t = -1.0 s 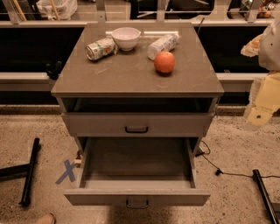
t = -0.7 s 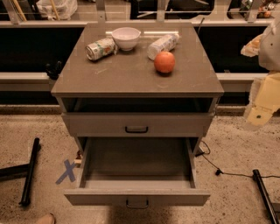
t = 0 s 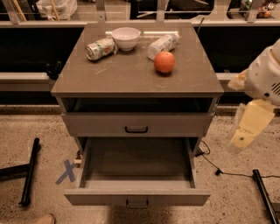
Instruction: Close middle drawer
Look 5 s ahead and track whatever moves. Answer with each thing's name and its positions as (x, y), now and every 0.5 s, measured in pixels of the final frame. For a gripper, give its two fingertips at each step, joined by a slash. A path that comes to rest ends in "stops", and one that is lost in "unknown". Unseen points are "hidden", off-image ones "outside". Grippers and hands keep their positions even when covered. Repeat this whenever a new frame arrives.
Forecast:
gray drawer with black handle: (137, 172) (137, 172) (137, 172) (137, 172) (137, 172) (137, 172) (137, 172) (137, 172) (137, 165) stops
robot gripper: (234, 151)/(230, 139) (219, 180)/(217, 168) (213, 197)/(211, 185) (204, 208)/(203, 196) (191, 221)/(191, 210) (191, 222)/(191, 216) (192, 222)/(191, 214) (189, 212)/(188, 206) (187, 205)/(185, 199) (186, 203)/(185, 198) (183, 198)/(182, 193)

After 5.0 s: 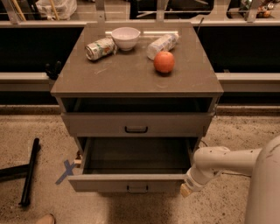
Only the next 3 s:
gray drawer with black handle: (137, 163) (137, 158) (138, 153) (138, 151) (138, 148) stops
robot gripper: (183, 198)/(182, 193) (181, 194)/(180, 189) (175, 185)/(173, 179) (169, 176)/(168, 170) (164, 167)/(163, 161) (164, 162)/(162, 157) (172, 168)/(171, 162)

